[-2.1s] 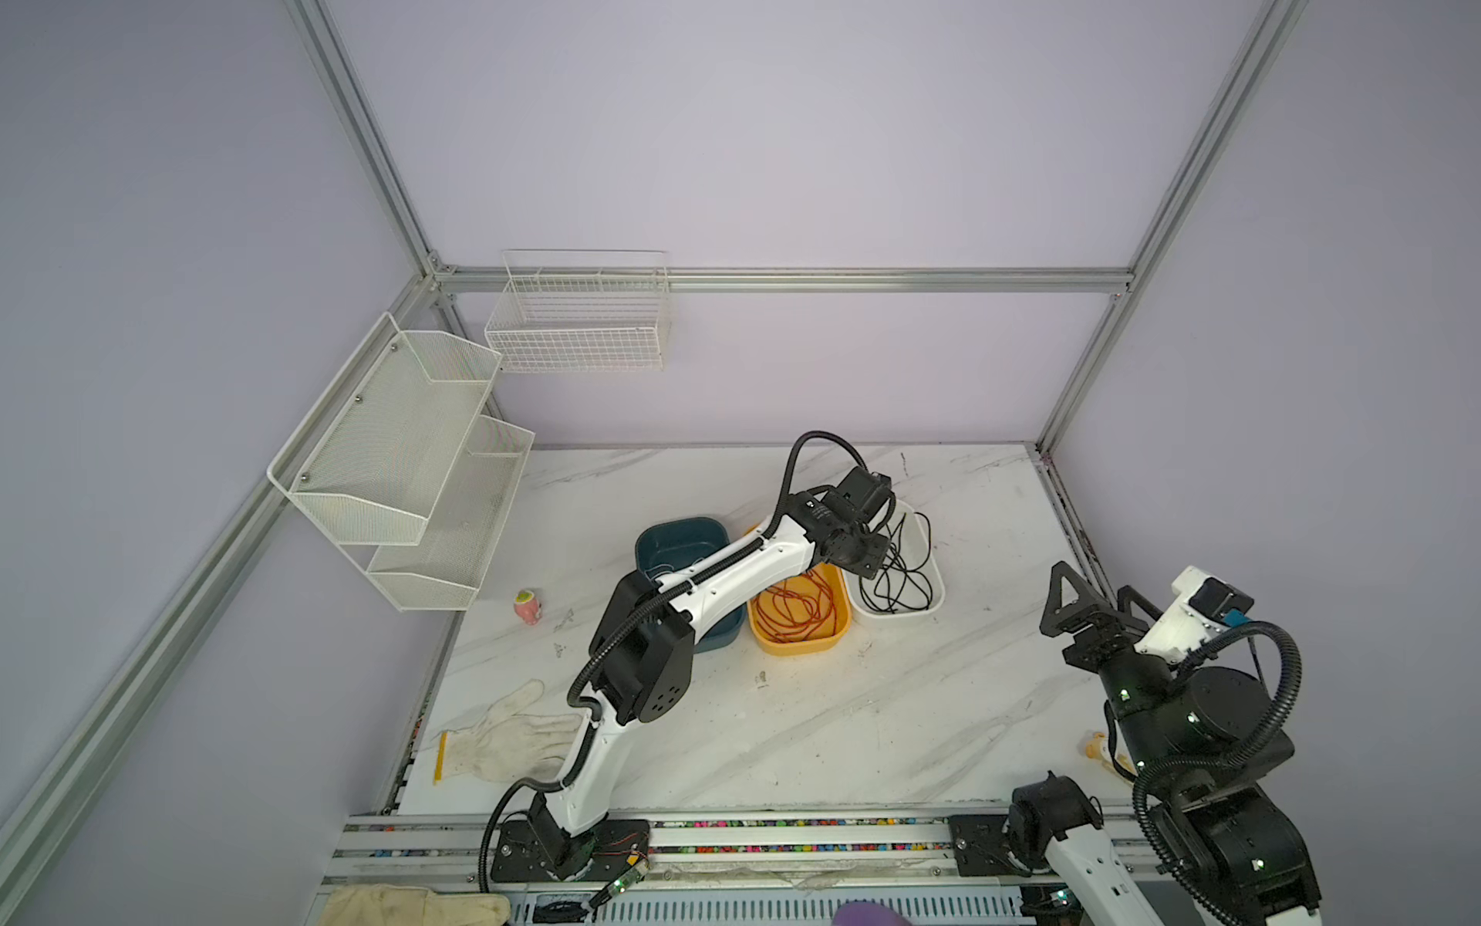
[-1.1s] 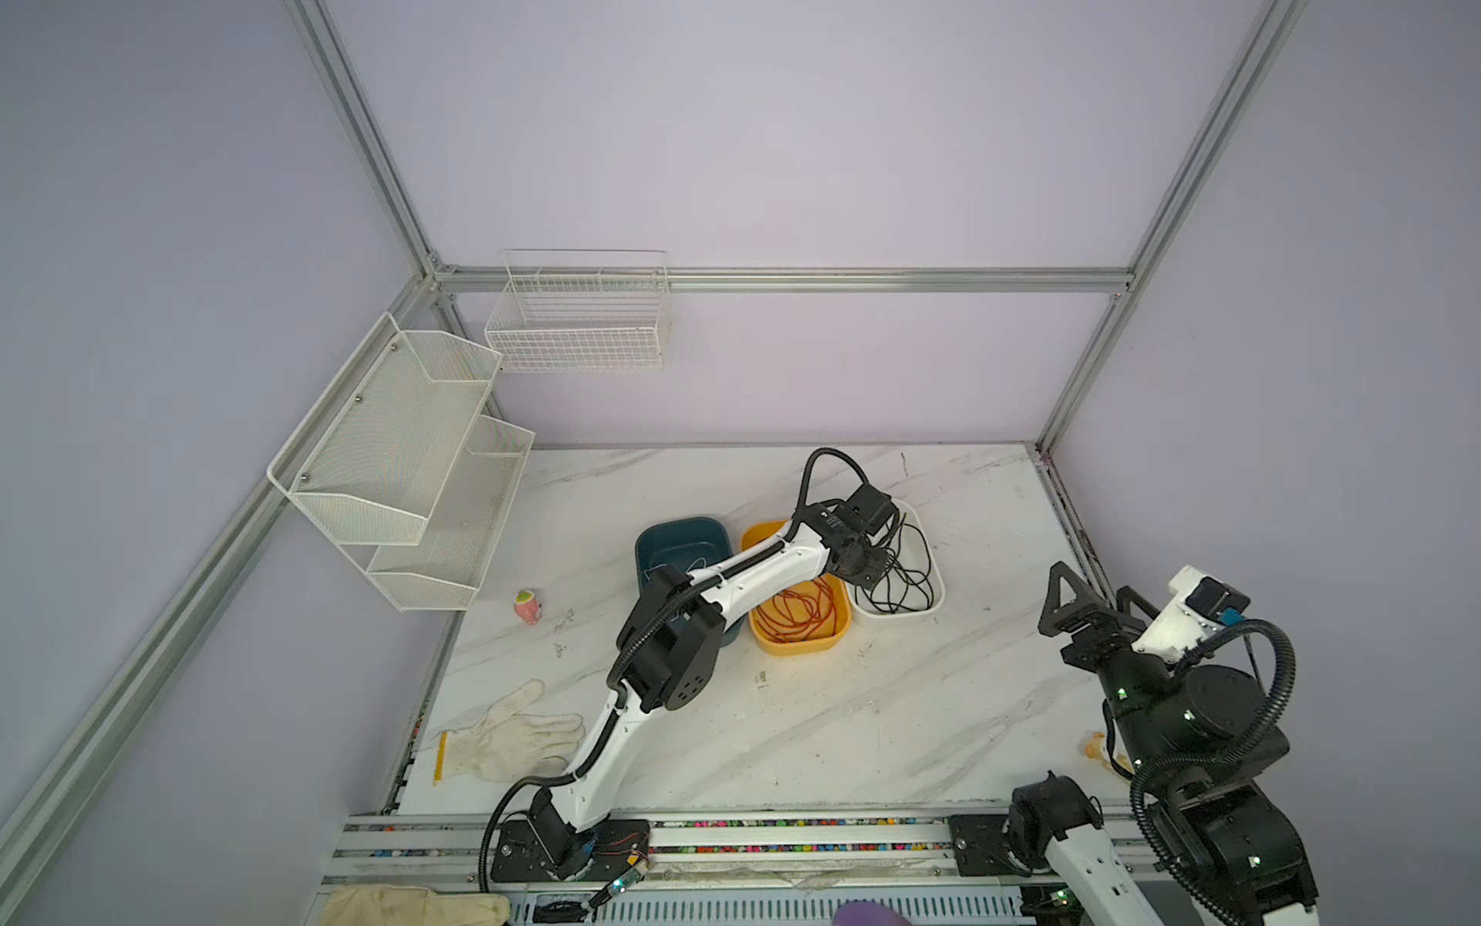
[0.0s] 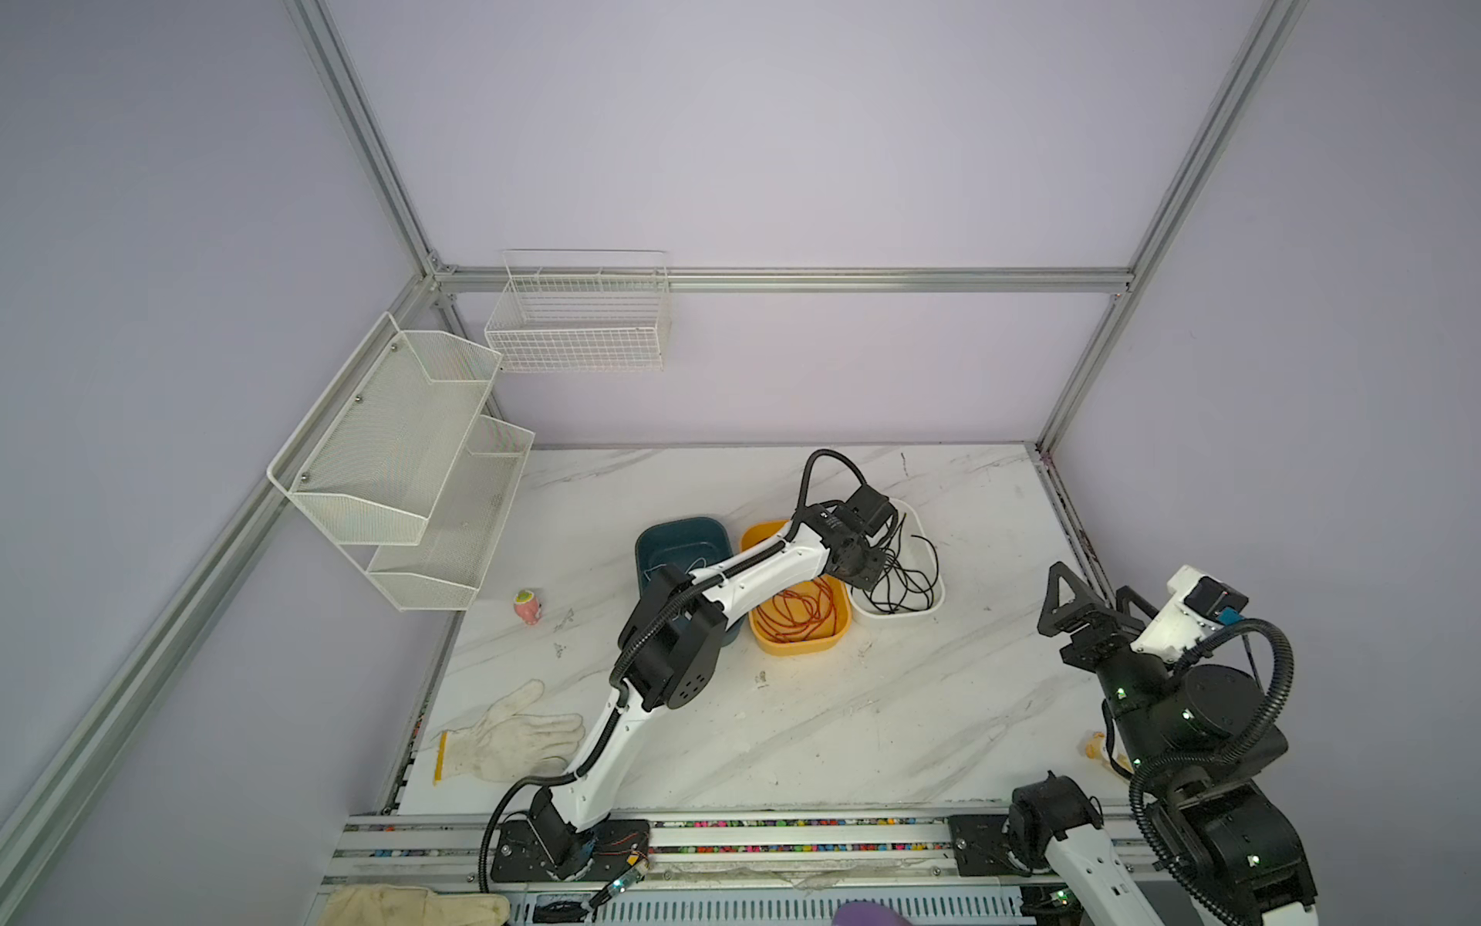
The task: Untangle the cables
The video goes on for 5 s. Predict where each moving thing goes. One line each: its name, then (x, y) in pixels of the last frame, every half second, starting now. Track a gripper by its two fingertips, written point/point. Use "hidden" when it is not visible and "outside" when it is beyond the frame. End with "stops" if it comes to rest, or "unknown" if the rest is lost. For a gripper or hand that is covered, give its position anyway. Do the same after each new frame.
robot's left gripper: (856, 566)/(867, 571) (854, 548)/(875, 557) (838, 484)/(885, 500) (747, 517)/(811, 539) (682, 550)/(746, 573) (676, 550)/(739, 573) stops
robot's right gripper: (1056, 564)/(1119, 588) (1051, 564)/(1114, 587) (989, 538)/(1044, 562) (925, 529)/(960, 563) (908, 520)/(929, 561) (915, 517)/(924, 549) (911, 525)/(918, 553) (915, 540)/(918, 556) (916, 550)/(917, 555) (911, 549)/(912, 551) (875, 553)/(876, 555)

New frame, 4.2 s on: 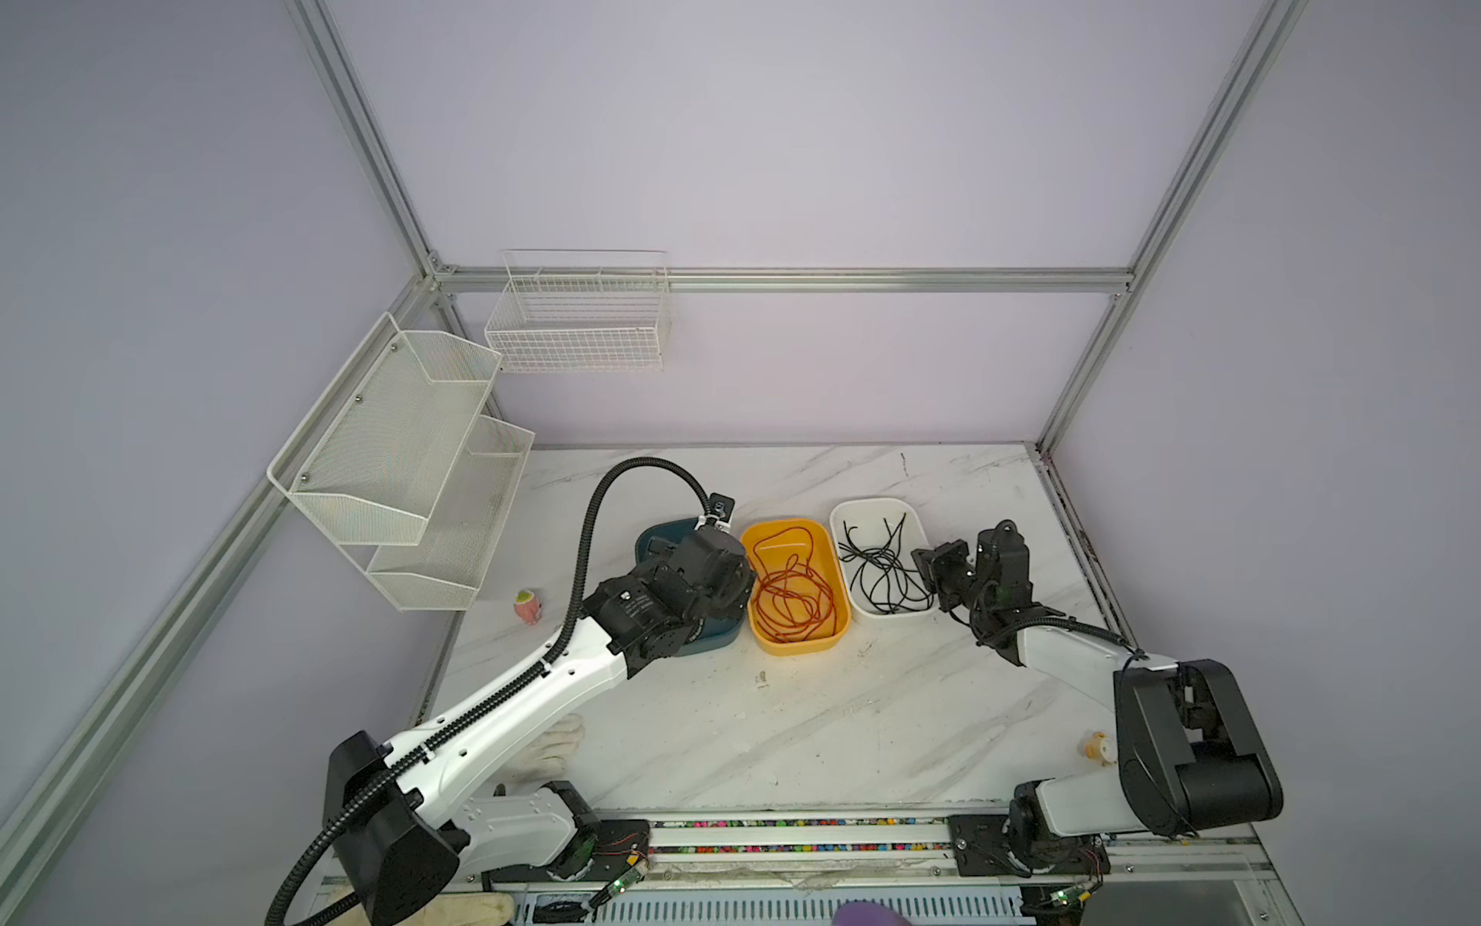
robot's left gripper: (673, 550)/(736, 572) (672, 549)/(735, 571) (672, 549)/(735, 571) (673, 551)/(736, 572) (675, 553)/(738, 575) (675, 553)/(738, 575) (675, 555)/(737, 577) (674, 556)/(736, 579) (643, 548)/(712, 563) (539, 553)/(607, 533) (517, 576)/(577, 555)
robot's right gripper: (915, 552)/(916, 555) (900, 553)/(900, 555) (871, 554)/(872, 556) (869, 554)/(870, 556) (867, 545)/(870, 552) (879, 508)/(889, 525) (871, 517)/(885, 533) (839, 511)/(859, 521) (887, 484)/(923, 490) (960, 496)/(1024, 516) (991, 512)/(1049, 542)

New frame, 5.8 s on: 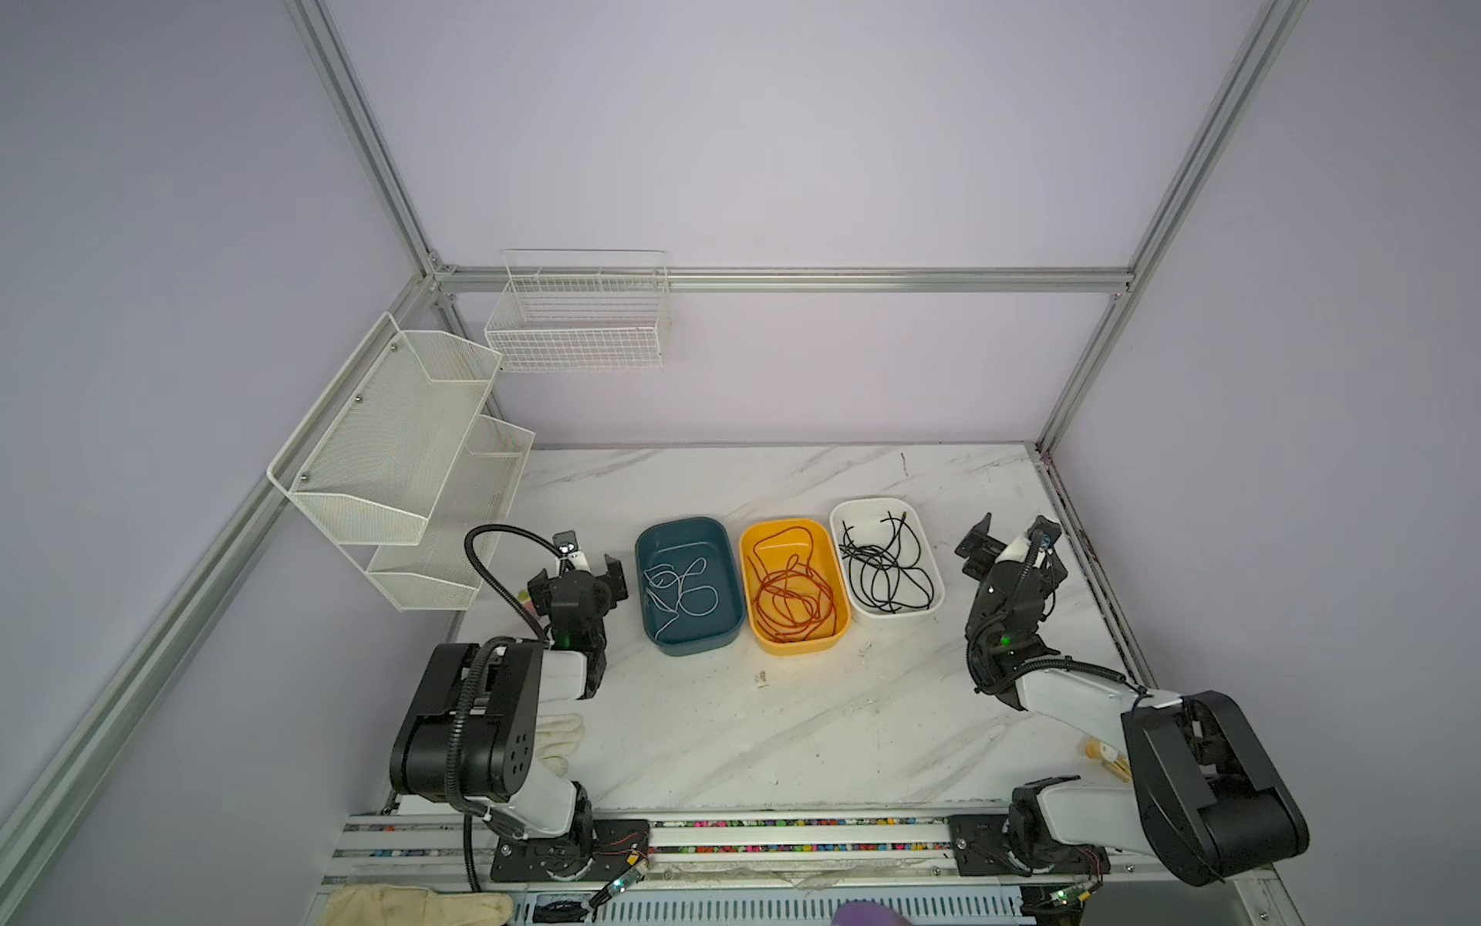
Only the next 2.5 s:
robot's right gripper: (990, 516)/(1048, 544) (968, 528)/(1026, 547) (948, 534)/(1004, 545) stops

